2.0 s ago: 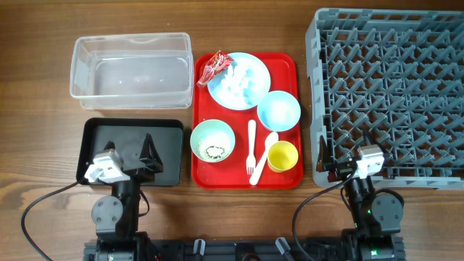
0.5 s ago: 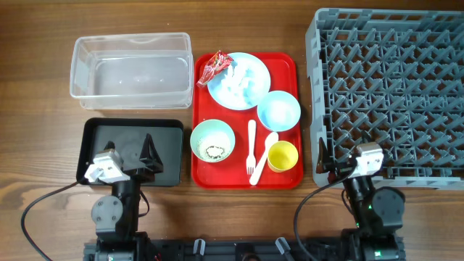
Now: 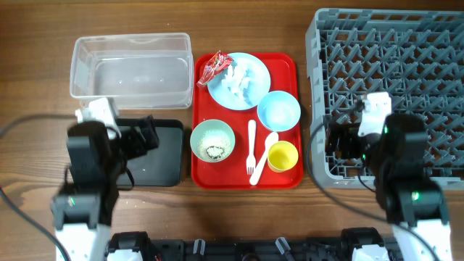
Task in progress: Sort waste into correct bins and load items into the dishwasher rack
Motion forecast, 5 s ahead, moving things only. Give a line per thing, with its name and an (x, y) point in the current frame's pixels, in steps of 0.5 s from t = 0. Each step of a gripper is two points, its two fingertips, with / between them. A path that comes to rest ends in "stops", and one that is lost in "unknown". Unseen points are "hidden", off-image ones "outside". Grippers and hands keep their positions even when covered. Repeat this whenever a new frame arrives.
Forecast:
red wrapper: (215, 67) (215, 67) hidden hidden hidden (218, 70) (218, 70) (218, 70) (219, 70) (220, 70) (223, 65)
large crumpled white napkin: (236, 79) (236, 79) (236, 79) (236, 79) hidden (187, 49) (158, 84) (155, 84) stops
robot's left gripper: (115, 131)/(151, 121) (135, 80)/(171, 72) (220, 47)/(253, 55) (227, 73)/(251, 80) (236, 74)/(236, 74) (164, 33)/(164, 33) (175, 34)/(206, 36) (208, 50)/(237, 56) (213, 65)/(235, 69) (217, 73)/(231, 76) (223, 78)/(223, 78)
robot's right gripper: (326, 120)/(367, 116) (329, 120)/(369, 118) (338, 120)/(379, 127) stops

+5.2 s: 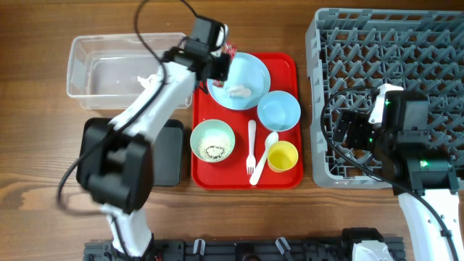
red wrapper: (225, 62) (148, 71) stops
small white tissue wad: (239, 91) (239, 91) (239, 91) (239, 91) hidden hidden (146, 94) stops
green bowl: (212, 141) (212, 141) (212, 141) (212, 141) (212, 141) (212, 141) (212, 141) (212, 141) (212, 141) (209, 138) (180, 137)
white rice: (213, 146) (213, 146) (213, 146) (213, 146) (213, 146) (213, 146) (213, 146) (213, 146) (213, 146) (210, 144) (177, 142)
brown food scrap: (214, 152) (214, 152) (214, 152) (214, 152) (214, 152) (214, 152) (214, 152) (214, 152) (214, 152) hidden (157, 146)
robot's left gripper: (218, 63)/(218, 63) (139, 65)/(143, 64) (186, 54)/(220, 47) (230, 91)/(250, 93) (209, 63)/(209, 63) (120, 77)/(137, 67) (146, 94)/(178, 81) (218, 129)/(248, 132) (227, 139)/(246, 142) (232, 143)/(233, 143) (199, 126)/(199, 126)

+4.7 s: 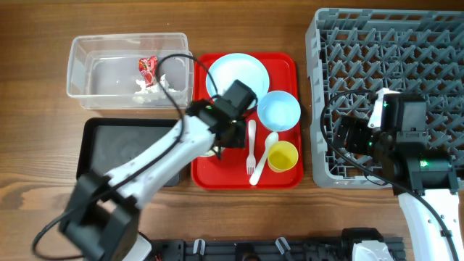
green bowl: (207, 136) (161, 138) (156, 134) (151, 130) (146, 127) (202, 112) (210, 120) (219, 128) (225, 135) stops
white rice: (208, 142) (156, 141) (152, 146) (148, 151) (144, 156) stops
brown food scrap: hidden (157, 146) (147, 151) (138, 156) (128, 160) hidden hidden hidden (128, 160) (128, 160) hidden
yellow cup: (283, 156) (283, 156) (283, 156) (283, 156) (283, 156) (283, 156) (283, 156) (283, 156) (279, 146) (260, 96) (261, 76)
robot's left gripper: (230, 137)/(230, 137) (182, 127)/(182, 127) (154, 122)/(154, 122) (145, 116)/(145, 116) (144, 113)/(144, 113) (217, 109)/(217, 109) (243, 140)/(243, 140) (253, 120)/(274, 128) (262, 148)/(278, 154) (251, 119)/(251, 119) (251, 83)/(251, 83)
robot's right gripper: (338, 125)/(379, 132) (338, 125)/(379, 132) (338, 125)/(379, 132) (338, 126)/(379, 133) (338, 127)/(379, 134) (338, 126)/(379, 133) (338, 126)/(379, 133) (342, 124)/(383, 132) (344, 124)/(386, 133) (337, 121)/(376, 129) (278, 112)/(290, 92)

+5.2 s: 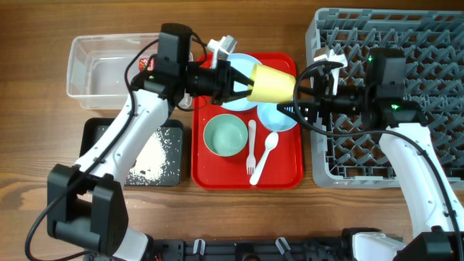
yellow cup: (272, 84) (276, 88) (277, 88) (282, 87) (310, 87) (431, 112) (463, 134) (461, 142) hidden (460, 143) (460, 143)
robot's left gripper: (260, 90)/(260, 90) (266, 95)/(266, 95) (266, 94)/(266, 94) (263, 96)/(267, 91) (194, 100)/(212, 95) (150, 94)/(173, 86) (150, 95)/(173, 88) (150, 95)/(173, 88) (147, 98)/(176, 89) stops
robot's right gripper: (278, 106)/(286, 82) (282, 106)/(281, 83) (281, 101)/(282, 84) (280, 97)/(282, 85) (312, 79)/(331, 78) (462, 90)/outside outside (462, 120)/outside (353, 52)/(385, 60) (276, 82)/(306, 81) (277, 103)/(301, 104)

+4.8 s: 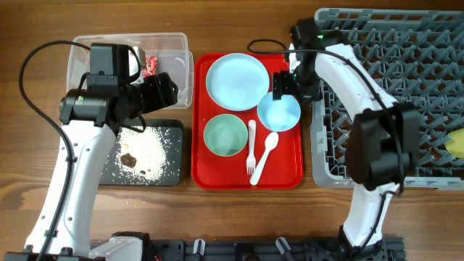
light blue plate: (238, 82) (236, 81) (226, 82) stops
light blue bowl: (278, 111) (272, 112) (283, 86) (393, 20) hidden hidden (448, 54) hidden (432, 59) hidden hidden
robot's right gripper: (275, 100)/(302, 100) (289, 107)/(291, 107) (308, 86)/(308, 86) (445, 9)/(445, 9) outside outside (454, 59)/(456, 59) (423, 46)/(457, 49) (419, 30)/(457, 34) (393, 44)/(402, 44) (418, 54)/(429, 55)

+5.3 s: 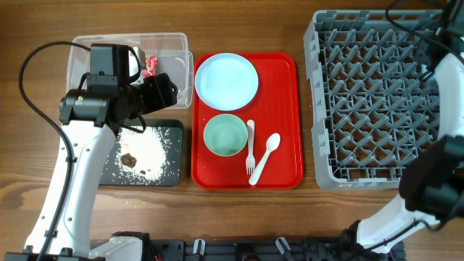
light blue plate: (226, 82) (226, 82) (226, 82) (226, 82) (226, 82) (245, 58) (296, 54) (355, 56) (379, 57) stops
robot's right gripper: (436, 50)/(452, 54) (328, 45)/(350, 43) (256, 74)/(279, 73) (250, 77)/(261, 78) (254, 82)/(258, 82) (269, 68)/(269, 68) outside (411, 37)/(411, 37) (364, 30)/(392, 29) (254, 112)/(275, 109) (239, 136)/(248, 135)

